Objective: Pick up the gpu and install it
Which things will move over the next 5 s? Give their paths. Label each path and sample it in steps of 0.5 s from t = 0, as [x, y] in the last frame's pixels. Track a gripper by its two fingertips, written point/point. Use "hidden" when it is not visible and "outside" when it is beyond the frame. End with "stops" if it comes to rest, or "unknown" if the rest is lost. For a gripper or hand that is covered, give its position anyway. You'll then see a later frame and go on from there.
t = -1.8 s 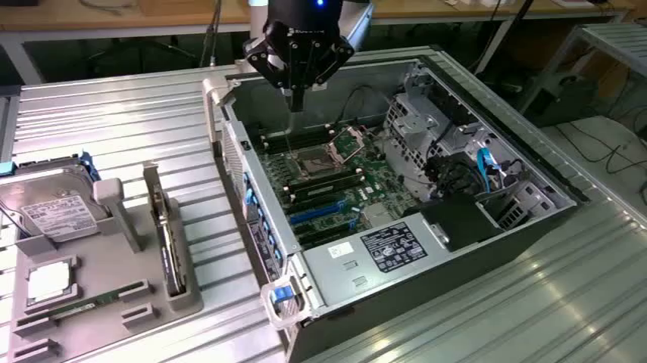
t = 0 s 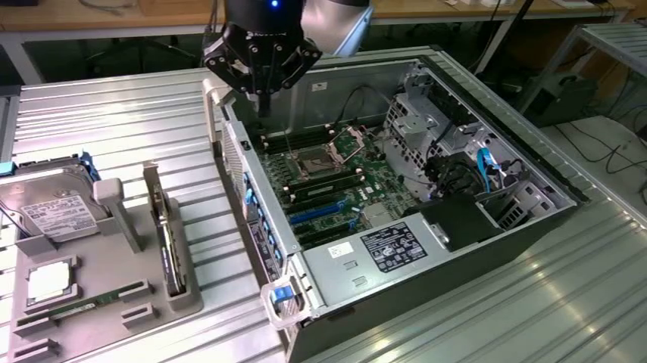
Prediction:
gripper: [265, 112]/[265, 112] [259, 114]/[258, 114] [251, 115]/[251, 115] [245, 116]/[244, 116] [239, 117]/[239, 117] [233, 119]/[232, 119] [227, 120]/[227, 120] [223, 121]/[223, 121] [218, 122]/[217, 122] [214, 125]/[213, 125] [212, 127]/[211, 127]

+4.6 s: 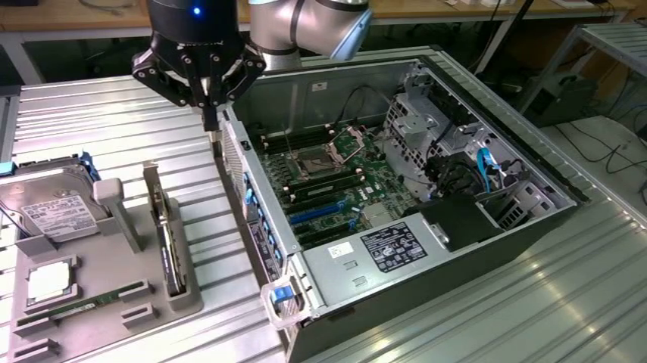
gripper: [213, 125]/[213, 126] [212, 128]/[211, 128] [208, 131]/[208, 131] [199, 134]/[198, 134] [186, 138]/[185, 138] [176, 141]/[175, 141] [168, 143]/[168, 143] [163, 147]/[162, 147] [158, 150]/[158, 150] [152, 154]/[151, 154] [146, 159]/[146, 159]

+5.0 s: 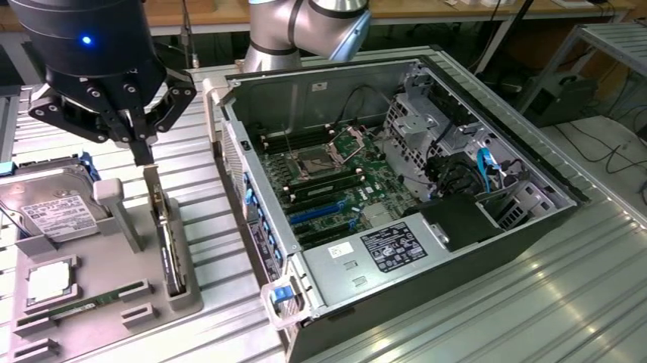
gripper: [146, 159]/[146, 159] [144, 161]/[144, 161] [140, 165]/[139, 165] [134, 170]/[134, 170] [134, 171]/[133, 171] [134, 171]/[133, 171] [134, 171]/[133, 171] [144, 168]/[123, 174] [150, 166]/[116, 175] [156, 164]/[109, 176] [157, 166]/[110, 178]

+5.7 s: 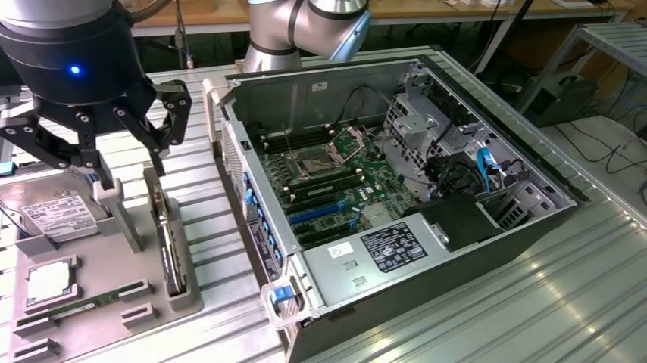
gripper: [159, 171]/[112, 182] [160, 176]/[115, 187] [162, 181]/[117, 192] [163, 186]/[119, 197] [164, 190]/[121, 201] [165, 193]/[122, 205] [165, 196]/[123, 207] [166, 199]/[124, 210] [167, 202]/[126, 213] [168, 206]/[128, 217] [169, 208]/[128, 219]

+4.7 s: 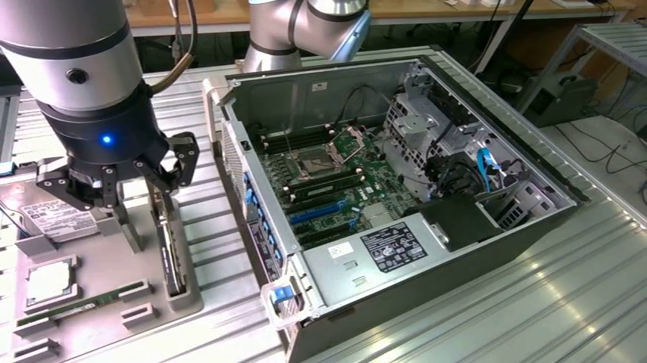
gripper: [169, 207]/[128, 218] [169, 208]/[129, 220] [171, 210]/[131, 221] [172, 214]/[133, 225] [173, 218]/[135, 229] [175, 221]/[137, 232] [177, 225]/[139, 236] [178, 229]/[142, 240] [180, 233]/[145, 244] [182, 236]/[147, 247] [184, 241]/[149, 252]

